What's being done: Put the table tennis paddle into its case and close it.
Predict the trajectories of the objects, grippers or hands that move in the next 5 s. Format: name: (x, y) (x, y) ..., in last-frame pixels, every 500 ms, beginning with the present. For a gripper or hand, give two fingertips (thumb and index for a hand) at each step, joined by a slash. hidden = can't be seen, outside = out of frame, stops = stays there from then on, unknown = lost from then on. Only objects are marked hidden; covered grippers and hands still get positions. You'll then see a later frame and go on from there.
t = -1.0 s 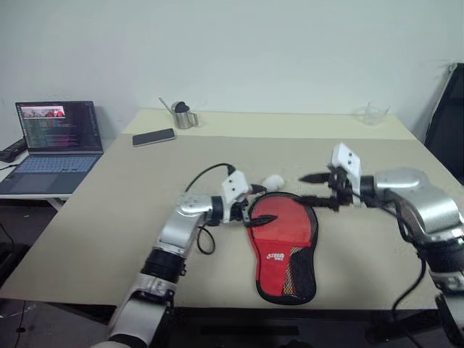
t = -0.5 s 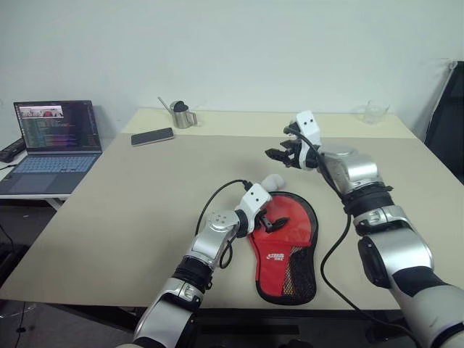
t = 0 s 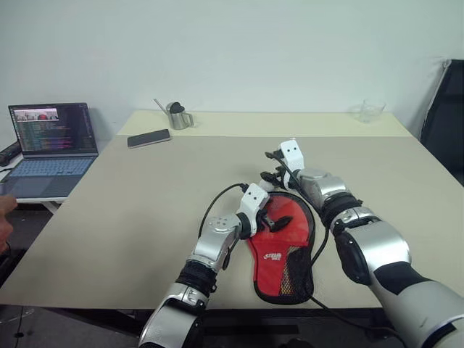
white plush zipper charm: (269, 183) (265, 183) (271, 181) (278, 178) (303, 177) (320, 185) (325, 201) (332, 214) (340, 226) (346, 256) (344, 288)
white handheld controller: hidden (2, 203) (7, 198) (14, 193) (14, 219) (3, 242) hidden hidden hidden hidden hidden
left gripper: (273, 199)/(293, 217) (273, 202)/(294, 222) (273, 202)/(294, 222) (273, 202)/(294, 221) (275, 202)/(296, 221) (277, 203)/(298, 222) (280, 204)/(300, 223) (282, 205)/(303, 225) stops
right gripper: (273, 169)/(260, 175) (265, 179)/(260, 186) (269, 178)/(264, 184) (274, 177)/(269, 182) (298, 173)/(293, 176) (314, 181)/(308, 183) (322, 198)/(317, 202) (331, 211)/(327, 215) (340, 223)/(337, 229) (345, 248)/(345, 260) (342, 278)/(343, 294)
human hand: (4, 198)/(17, 202) (7, 213)/(24, 215) (23, 210)/(28, 209) (45, 206)/(35, 201) (45, 230)/(38, 225) (25, 259)/(18, 251) outside outside outside outside outside

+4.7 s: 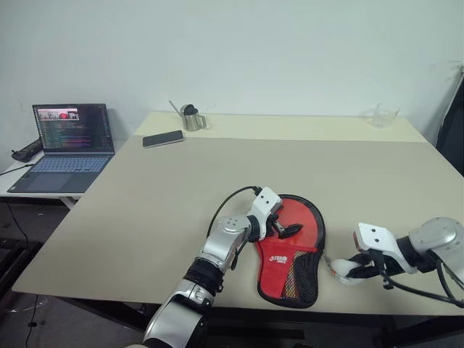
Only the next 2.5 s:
white plush zipper charm: (347, 271) (342, 299) (337, 327) (322, 333) (313, 334) (311, 335)
left gripper: (283, 206)/(303, 225) (284, 207)/(303, 227) (285, 209)/(304, 228) (284, 209)/(302, 229) (284, 199)/(301, 221) (230, 179)/(238, 207)
right gripper: (345, 262)/(345, 276) (340, 289)/(342, 307) (335, 317)/(339, 337) (332, 315)/(346, 345) (331, 263)/(346, 297) (347, 204)/(352, 235)

